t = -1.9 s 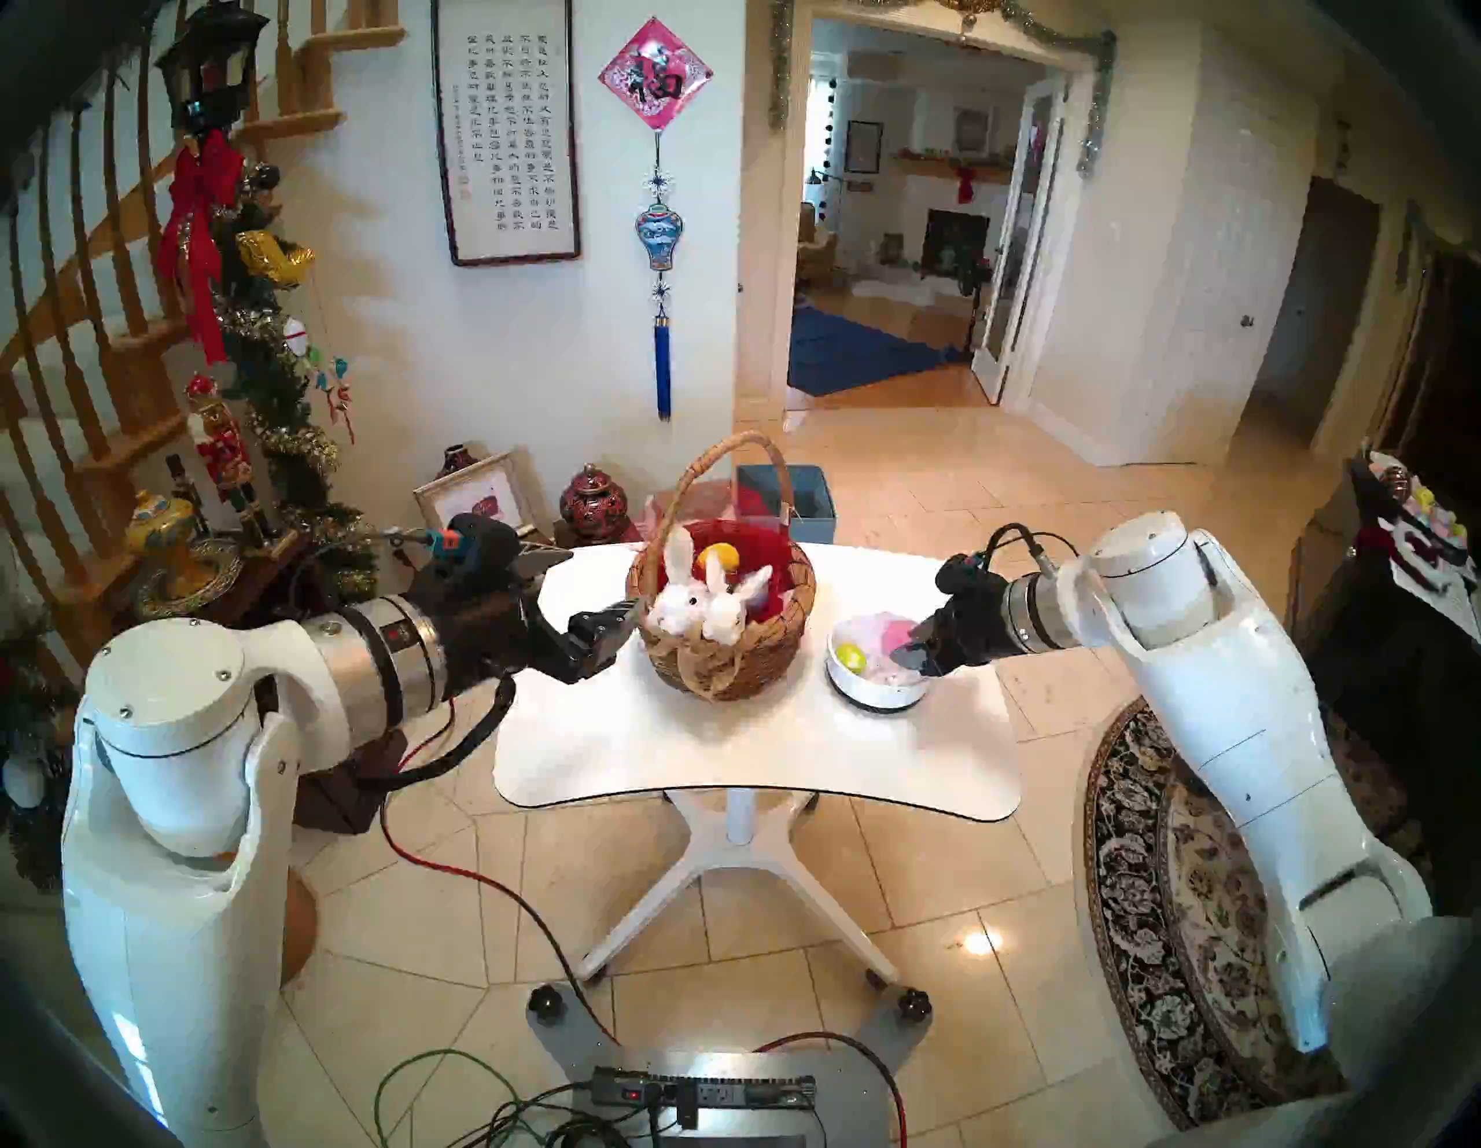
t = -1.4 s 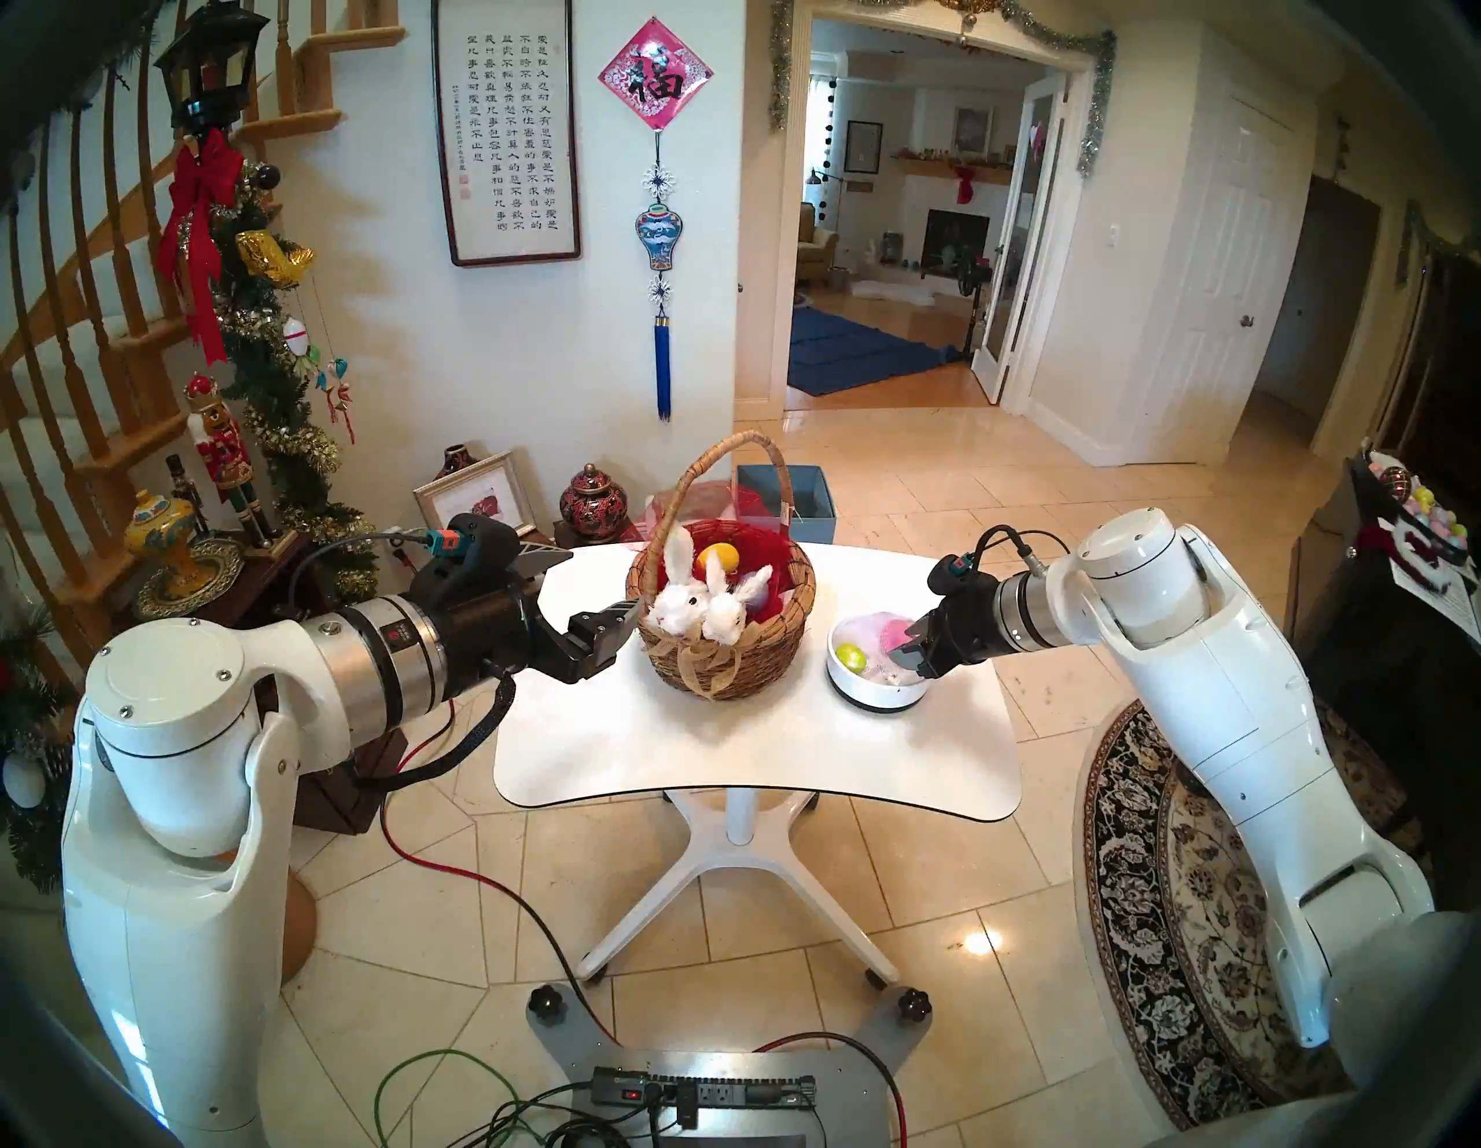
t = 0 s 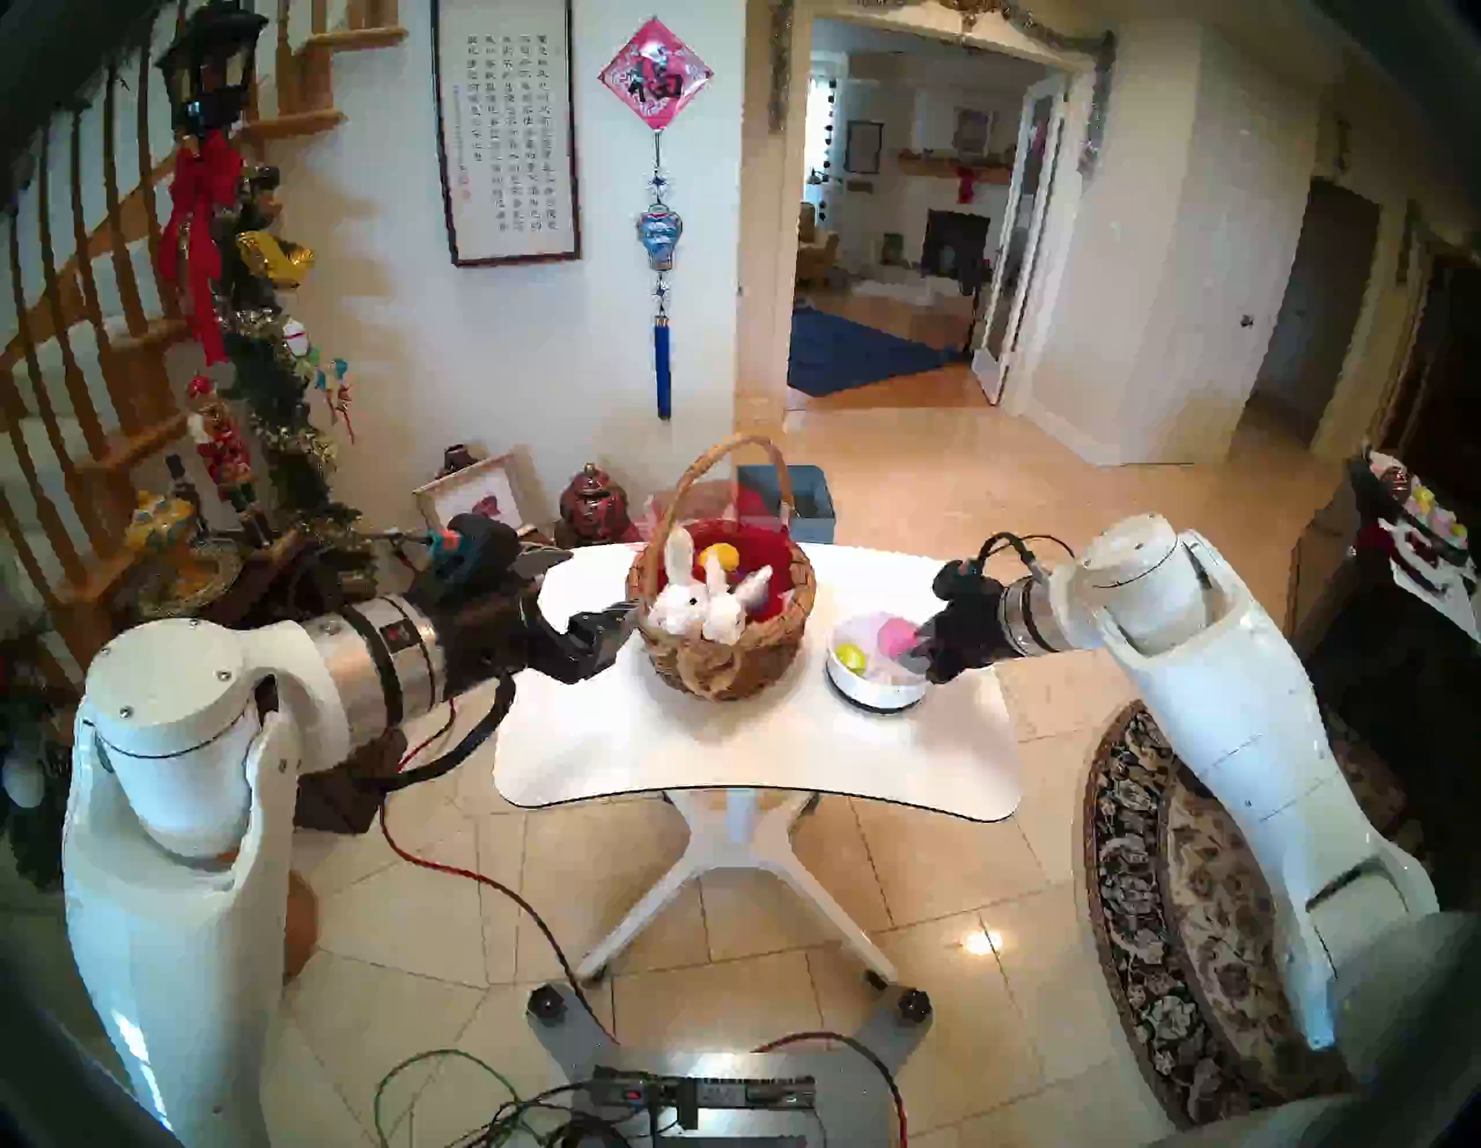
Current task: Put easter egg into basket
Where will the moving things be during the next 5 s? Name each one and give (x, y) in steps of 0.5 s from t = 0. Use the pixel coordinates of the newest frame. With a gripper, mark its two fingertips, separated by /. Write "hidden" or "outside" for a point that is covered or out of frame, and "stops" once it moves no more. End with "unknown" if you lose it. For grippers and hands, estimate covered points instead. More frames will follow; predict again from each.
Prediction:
robot's right gripper: (939, 629)/(919, 654) (933, 635)/(913, 660) (925, 628)/(902, 660) (920, 620)/(896, 652) (918, 621)/(892, 653) (912, 618)/(886, 653) (910, 620)/(894, 642) (915, 617)/(900, 638) (932, 629)/(918, 653) (944, 621)/(920, 665) (945, 620)/(922, 665)

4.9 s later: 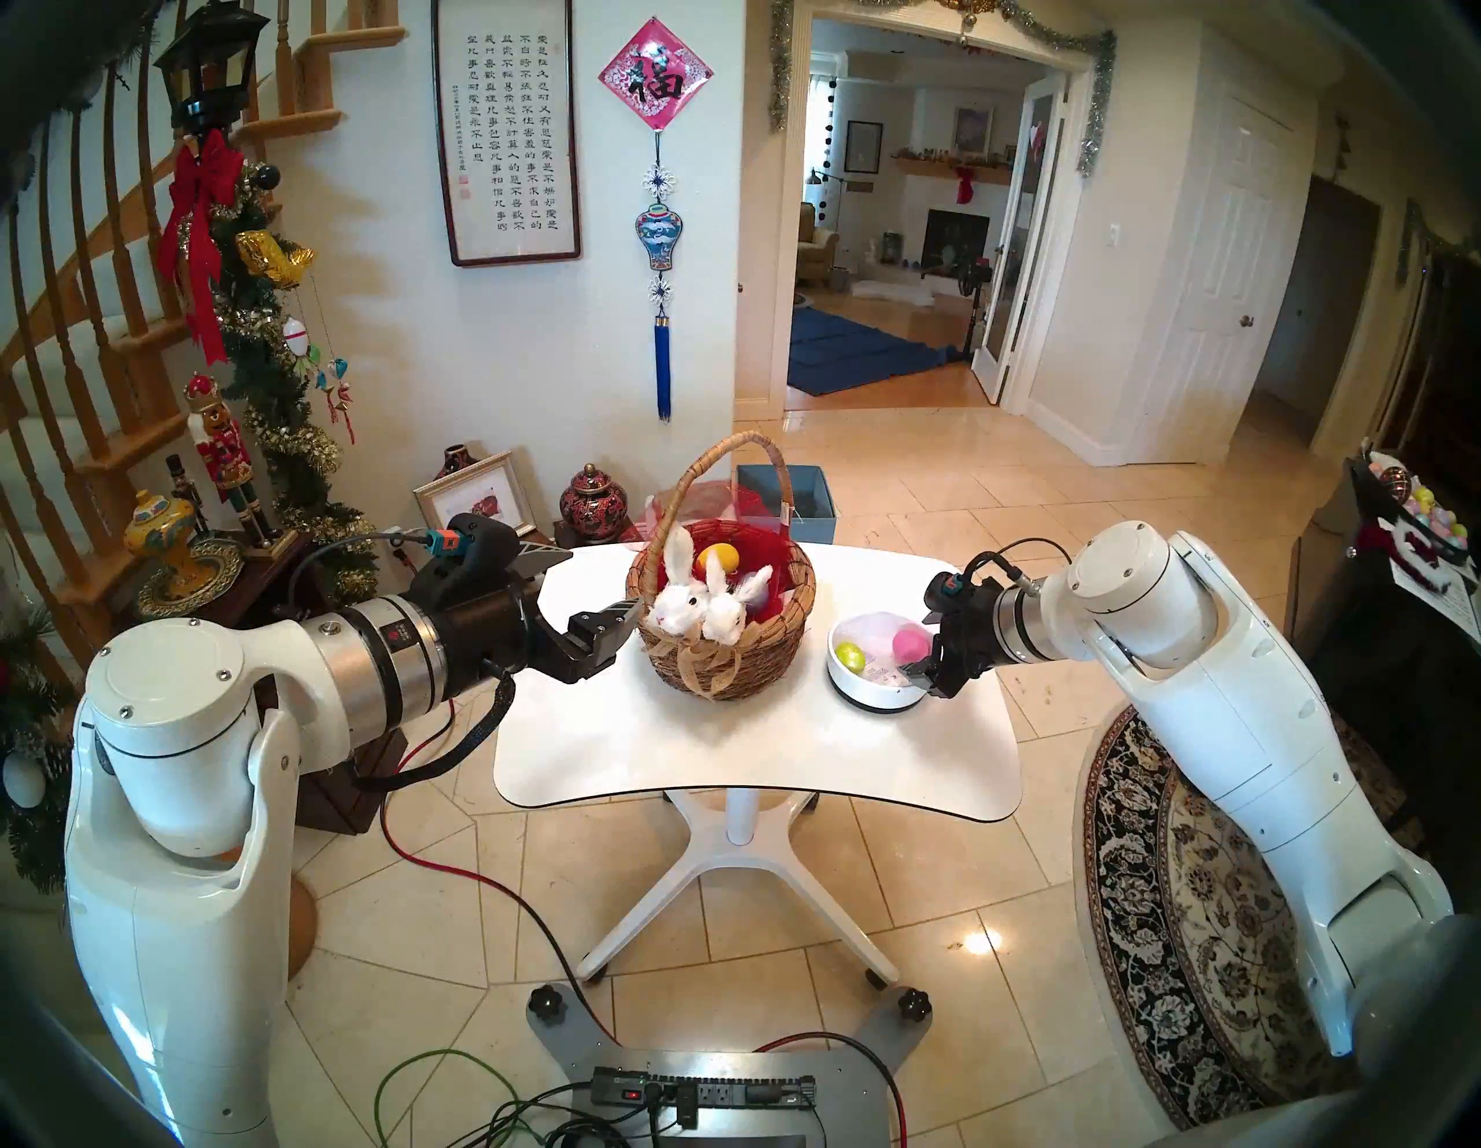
pink egg: (912, 646) (912, 643) (908, 645) (906, 632) (904, 615) (891, 599) (863, 585) (833, 574) (791, 556) (757, 569) (758, 571)
robot's right gripper: (945, 620)/(921, 665) (946, 618)/(922, 662) (938, 627)/(921, 659) (934, 629)/(922, 650) (938, 607)/(926, 628) (926, 577)/(914, 599) (907, 557)/(896, 581) (871, 556)/(860, 583) (825, 536)/(815, 562) (788, 519)/(773, 554) (786, 495)/(763, 553)

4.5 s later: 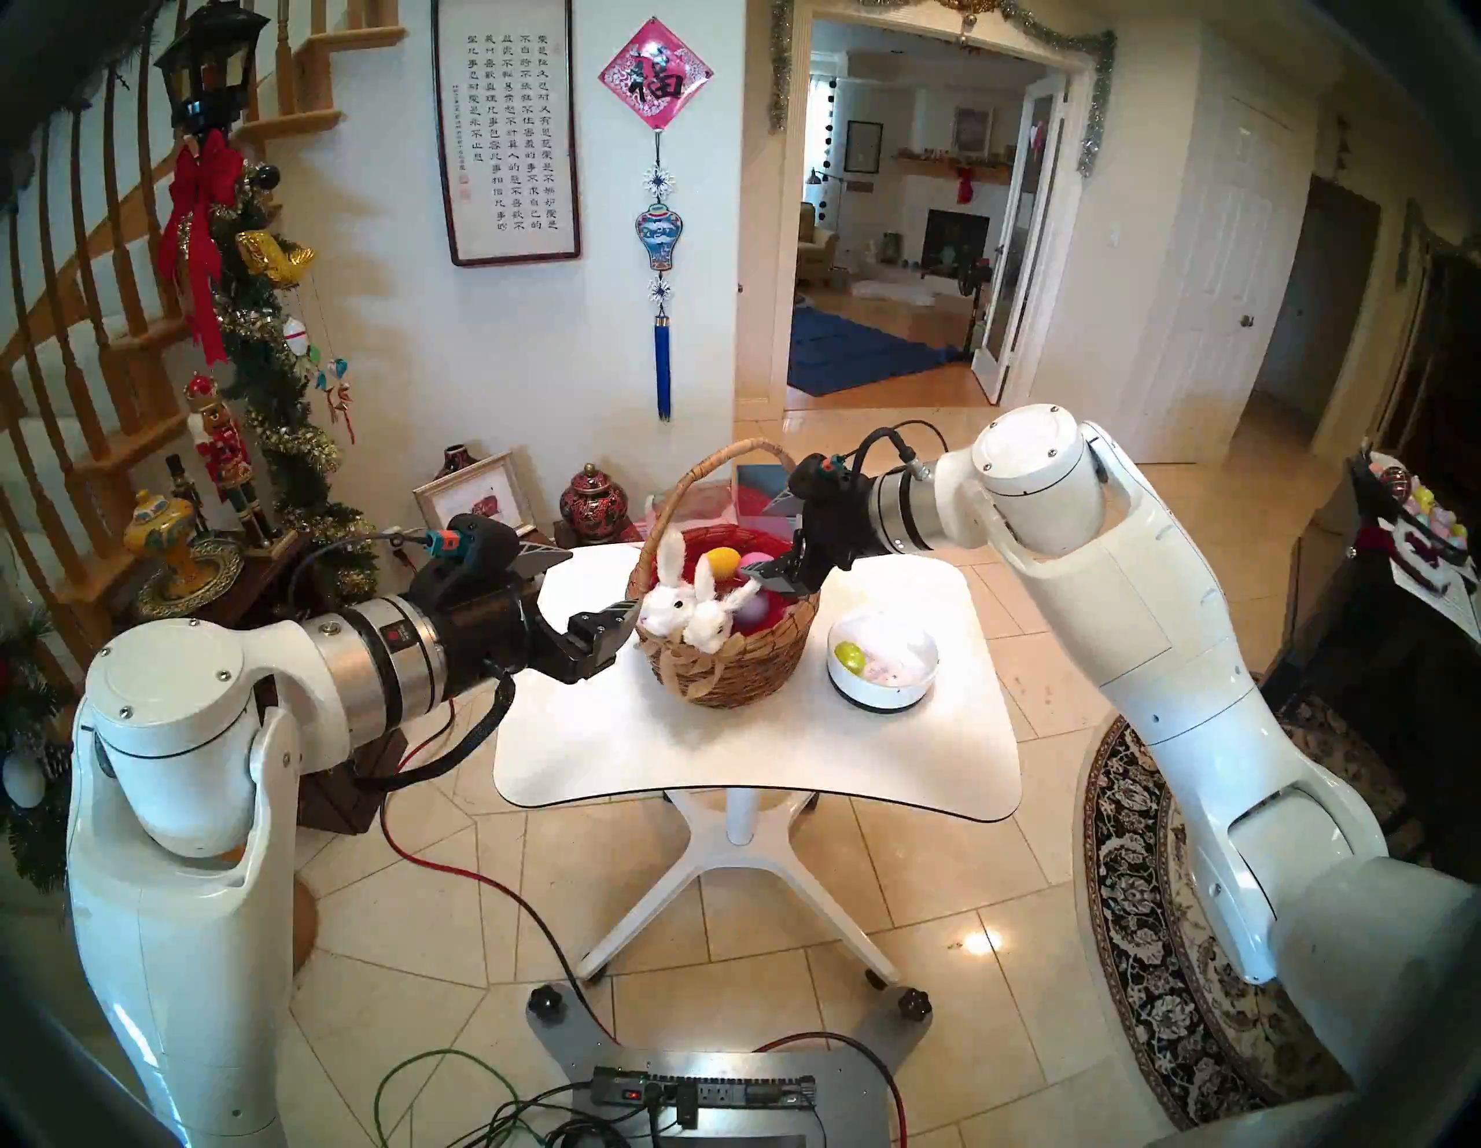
robot's right gripper: (788, 519)/(773, 554) (786, 495)/(763, 553) (821, 487)/(797, 546) (889, 514)/(860, 568) (923, 564)/(891, 609) (929, 594)/(897, 631) (915, 610)/(885, 634) (915, 607)/(882, 624) (906, 635)/(874, 652) stops

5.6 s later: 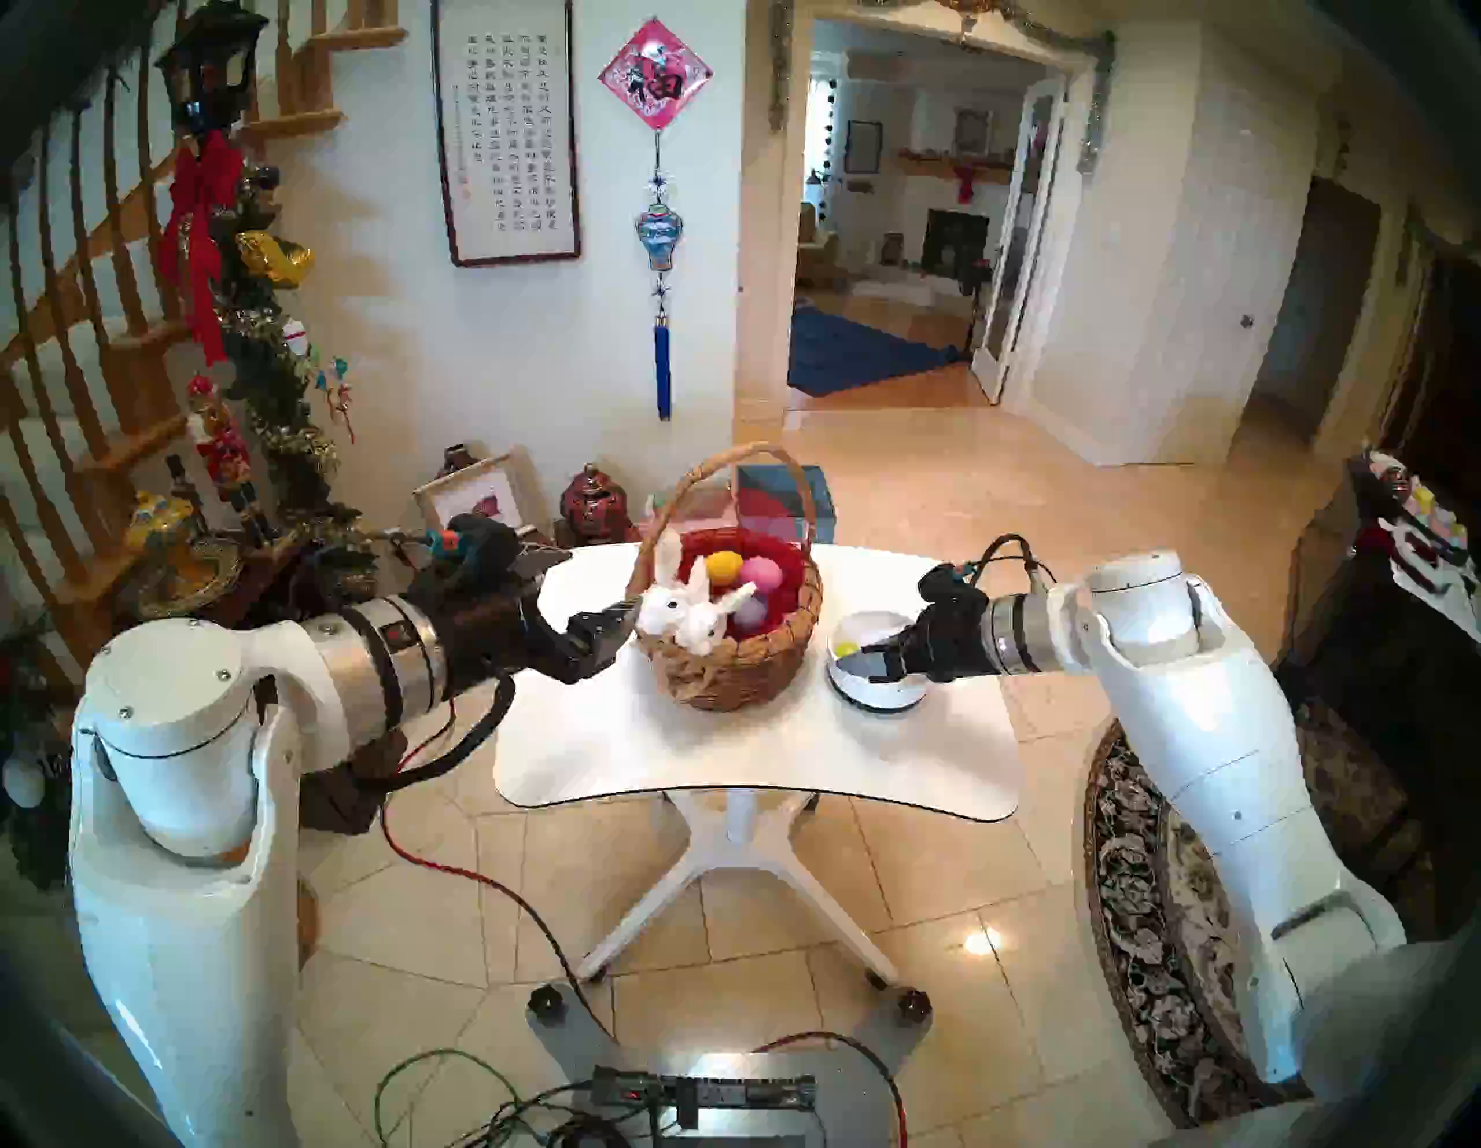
yellow-green egg: (847, 655) (845, 653) (847, 655) (847, 657) (849, 657) (852, 657) (854, 657) (856, 655) (873, 648) stops
robot's right gripper: (900, 644)/(868, 659) (898, 643)/(866, 658) (899, 648)/(867, 663) (892, 642)/(861, 655) (892, 639)/(862, 652) (902, 642)/(872, 655) (902, 645)/(877, 655) (896, 645)/(882, 650) (907, 634)/(895, 639) (935, 626)/(923, 632) (943, 629)/(930, 635)

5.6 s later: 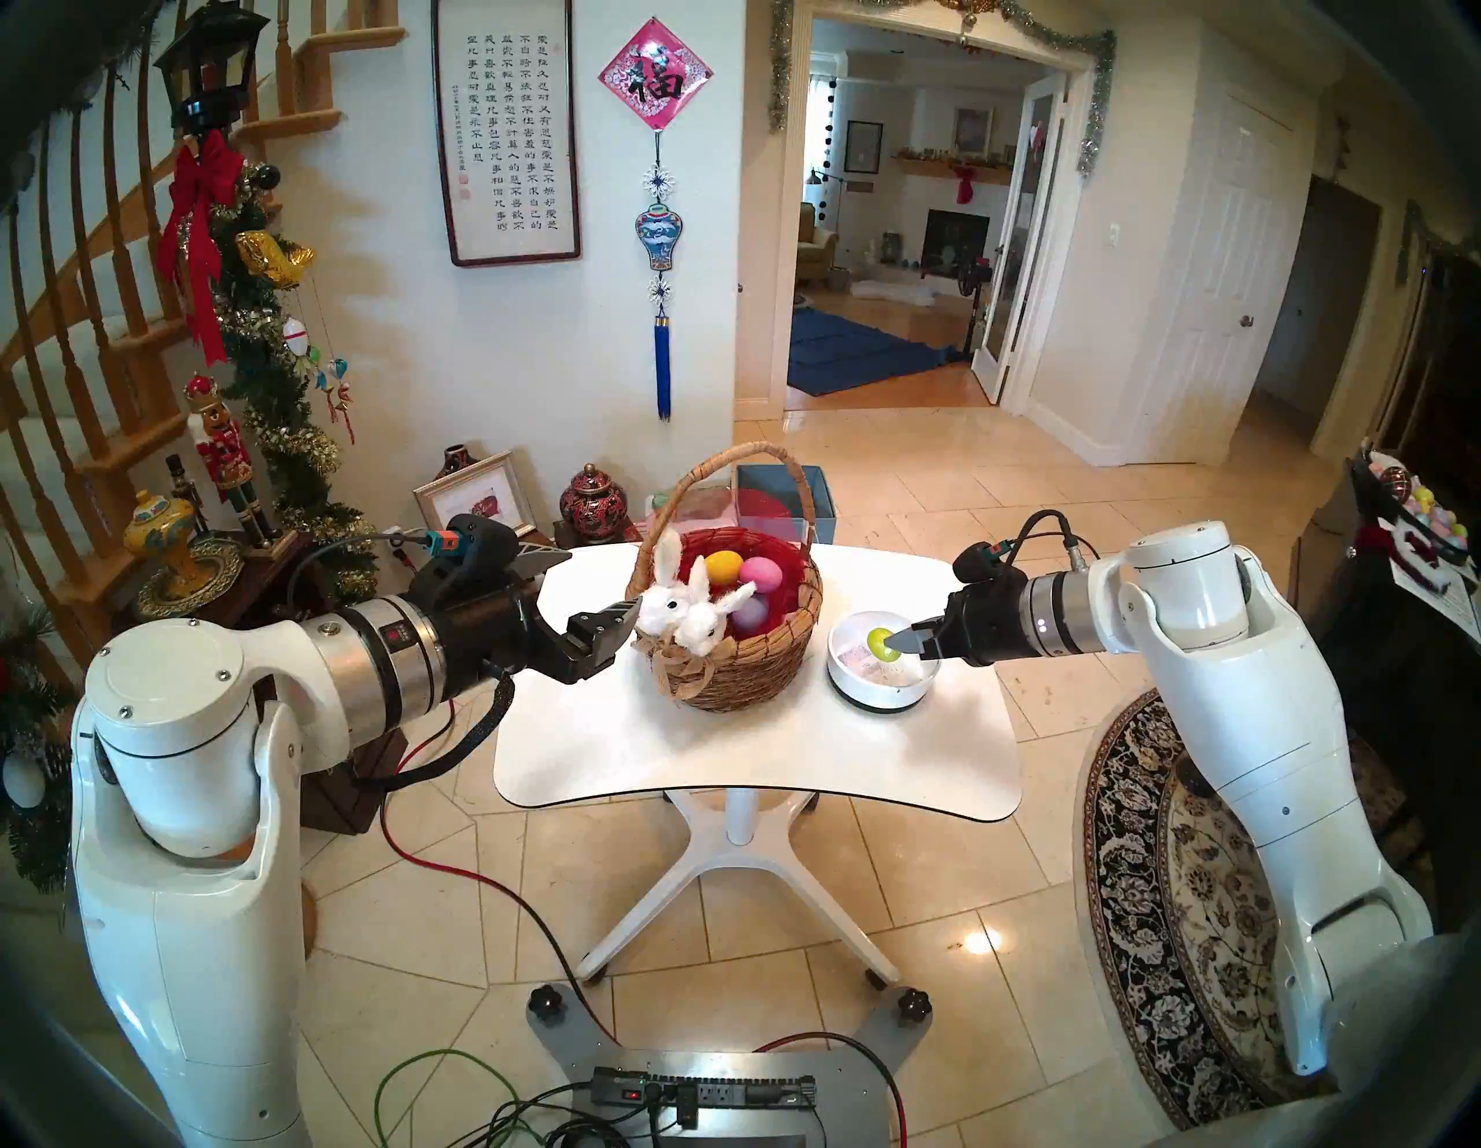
yellow-green egg: (884, 643) (859, 599) (824, 570) (798, 576) (785, 593) (764, 609) (748, 619) stops
robot's right gripper: (927, 631)/(914, 638) (907, 588)/(895, 596) (866, 545)/(854, 555) (838, 565)/(825, 575) (829, 572)/(817, 583) (825, 572)/(807, 589) (827, 571)/(807, 591) (860, 554)/(839, 576) (901, 585)/(884, 626) (936, 613)/(929, 667) (981, 623)/(974, 682)

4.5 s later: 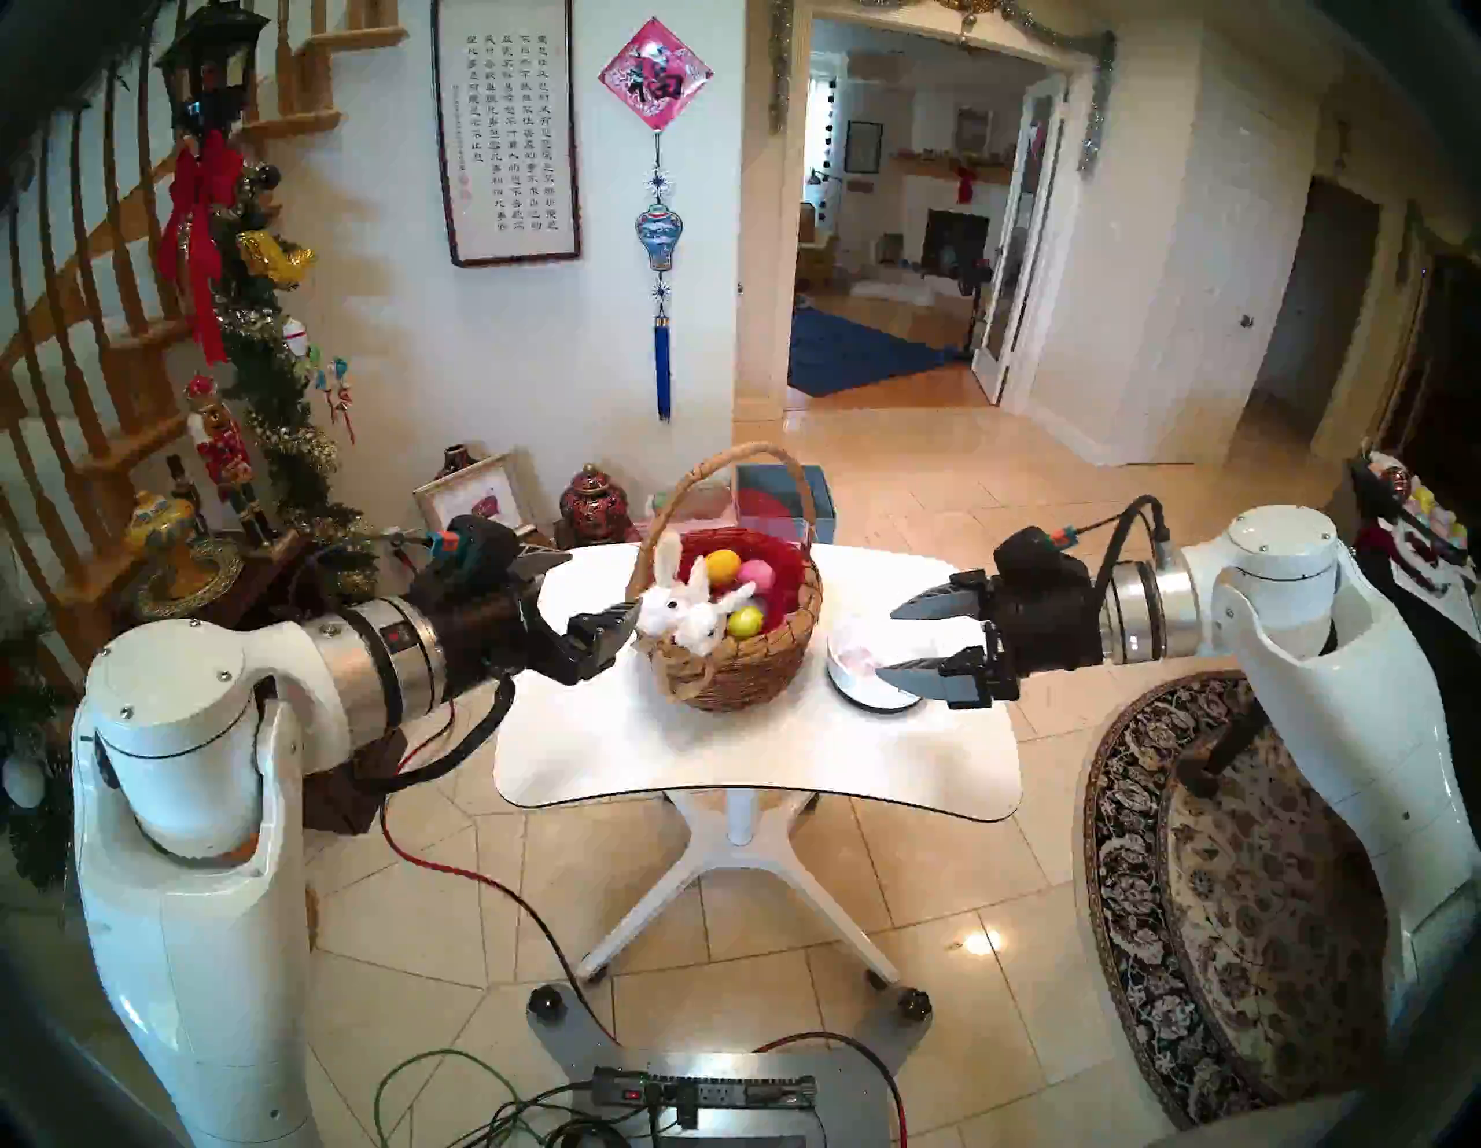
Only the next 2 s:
robot's right gripper: (936, 613)/(929, 667) (981, 623)/(974, 682) (1023, 627)/(1011, 692) stops

